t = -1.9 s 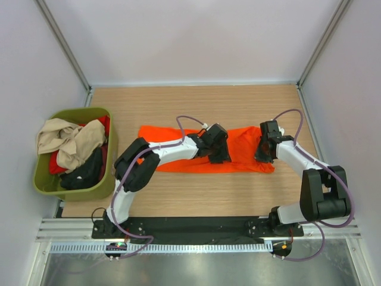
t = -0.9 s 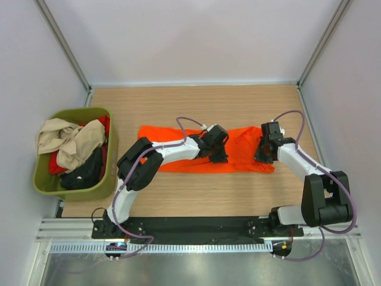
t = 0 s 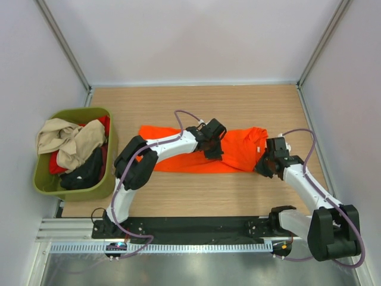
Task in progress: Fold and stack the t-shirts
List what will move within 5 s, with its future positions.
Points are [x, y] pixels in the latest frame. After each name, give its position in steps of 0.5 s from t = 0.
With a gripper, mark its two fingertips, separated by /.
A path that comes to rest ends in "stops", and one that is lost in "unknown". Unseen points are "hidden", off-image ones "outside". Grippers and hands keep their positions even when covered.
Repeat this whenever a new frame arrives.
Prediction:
orange t-shirt: [204, 151] [204, 151] [204, 151] [204, 151] [205, 148] [205, 143] [205, 141] stops
robot's left gripper: [221, 158]/[221, 158] [218, 159]/[218, 159] [211, 159]/[215, 158] [184, 132]/[189, 131] [160, 134]/[165, 132] [155, 130]/[160, 128] [153, 127]/[160, 124] [169, 137]/[176, 134] [199, 138]/[206, 136] [174, 152]/[181, 151] [165, 162]/[173, 161]
robot's right gripper: [255, 169]/[255, 170] [254, 166]/[254, 166] [254, 164]/[258, 168] [262, 135]/[267, 139] [262, 135]/[263, 136] [264, 122]/[265, 122] [261, 117]/[265, 122] [256, 130]/[260, 134] [261, 131]/[266, 136] [266, 146]/[270, 150] [271, 142]/[274, 145]

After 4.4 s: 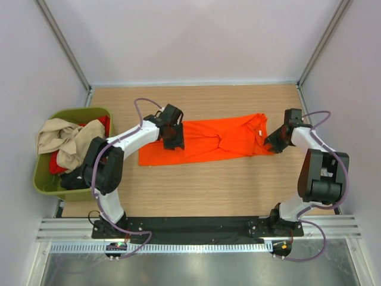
orange t-shirt: [205, 141] [207, 140] [209, 137] [211, 133] [213, 129] [213, 131] [217, 140] [220, 145] [220, 145] [224, 140] [227, 138]
robot's left gripper: [176, 149]/[184, 148] [165, 162]/[173, 161] [164, 150]/[173, 148] [164, 161]/[172, 159] [175, 168]/[182, 169] [181, 173]/[181, 173] [201, 197]/[204, 199] [207, 189]/[214, 191] [206, 190]/[213, 192] [197, 163]/[204, 164] [174, 167]/[182, 166]
robot's right gripper: [265, 144]/[269, 149] [271, 143]/[274, 147] [273, 126]/[276, 129] [269, 104]/[274, 108] [274, 96]/[283, 104] [272, 108]/[282, 117] [272, 119]/[282, 129] [261, 123]/[270, 132] [262, 116]/[268, 123] [261, 105]/[261, 106] [260, 97]/[265, 105]

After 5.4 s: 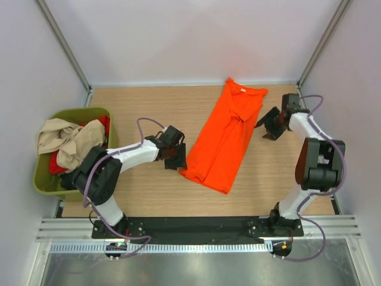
orange t-shirt: [227, 137] [226, 139] [222, 149] [221, 151] [221, 151] [221, 151] [222, 150] [223, 148] [223, 139] [224, 133] [225, 130]
robot's left gripper: [178, 169]/[187, 168] [184, 172]/[184, 172] [186, 192]/[186, 192] [182, 196]/[189, 195] [184, 197]/[188, 197] [183, 198]/[189, 197] [187, 199]/[187, 199] [193, 187]/[193, 187] [196, 156]/[196, 156] [203, 133]/[203, 133] [205, 126]/[205, 126]
robot's right gripper: [255, 128]/[263, 137] [233, 171]/[243, 178] [230, 192]/[240, 198] [234, 203]/[243, 207] [234, 209]/[239, 212] [237, 210]/[237, 210] [238, 209]/[238, 209] [240, 198]/[240, 198] [241, 171]/[241, 171] [245, 145]/[245, 145] [248, 139]/[248, 139]

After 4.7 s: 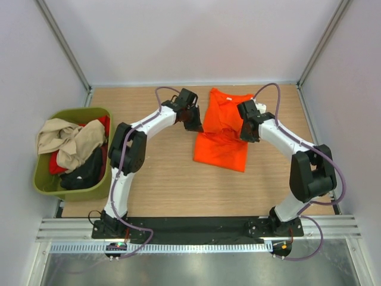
orange t-shirt: [225, 131] [225, 128] [225, 123] [225, 123] [225, 123] [225, 123] [225, 123] [225, 123] [225, 123] [225, 123] [225, 135]
robot's left gripper: [203, 130]/[203, 130] [206, 124]/[206, 124] [205, 118]/[205, 118] [197, 112]/[202, 110] [202, 120]/[202, 120] [208, 116]/[209, 115] [193, 128]/[197, 126] [190, 146]/[196, 145] [195, 147]/[200, 145] [198, 147]/[199, 147] [195, 158]/[195, 158]
robot's right gripper: [247, 140]/[247, 140] [248, 138]/[248, 138] [249, 130]/[249, 130] [247, 123]/[252, 125] [243, 129]/[246, 131] [242, 128]/[246, 130] [242, 141]/[251, 146] [242, 159]/[250, 163] [243, 160]/[250, 164] [242, 159]/[247, 161] [244, 172]/[245, 172]

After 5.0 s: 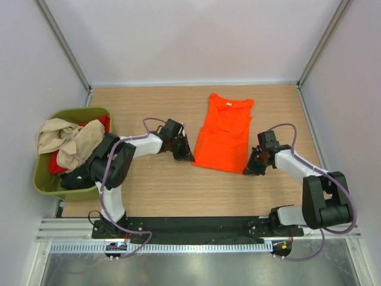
orange t-shirt: [224, 136] [217, 146] [217, 147] [217, 147] [217, 147] [217, 147] [217, 148] [217, 149] [216, 141] [216, 135] [217, 130]
robot's left gripper: [194, 160]/[194, 160] [193, 178]/[193, 178] [193, 180]/[193, 180] [193, 180]/[193, 180] [193, 180]/[193, 180] [187, 184]/[193, 182] [195, 184]/[195, 184] [191, 185]/[191, 185] [192, 165]/[192, 165] [190, 130]/[190, 130] [196, 108]/[196, 108]
robot's right gripper: [243, 173]/[244, 173] [236, 181]/[243, 186] [242, 188]/[249, 192] [242, 183]/[249, 187] [243, 183]/[249, 187] [243, 183]/[247, 185] [244, 184]/[244, 184] [247, 184]/[247, 184] [249, 165]/[249, 165] [244, 135]/[244, 135] [244, 116]/[244, 116]

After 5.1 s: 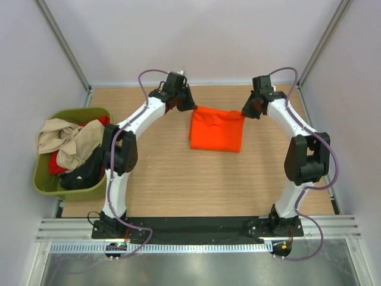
robot's left gripper: [197, 107]/[197, 107] [196, 101]/[196, 101] [182, 103]/[186, 101] [187, 128]/[192, 127] [182, 140]/[183, 140] [190, 118]/[193, 117] [208, 109]/[209, 108] [200, 103]/[201, 102] [194, 101]/[196, 99] [192, 100]/[196, 98] [195, 124]/[198, 123]
robot's right gripper: [244, 114]/[244, 114] [236, 107]/[236, 108] [232, 109]/[240, 114] [229, 130]/[237, 134] [228, 149]/[234, 152] [238, 128]/[245, 133] [238, 119]/[243, 123] [236, 116]/[241, 119] [242, 111]/[245, 114] [229, 106]/[231, 109] [235, 107]/[238, 111]

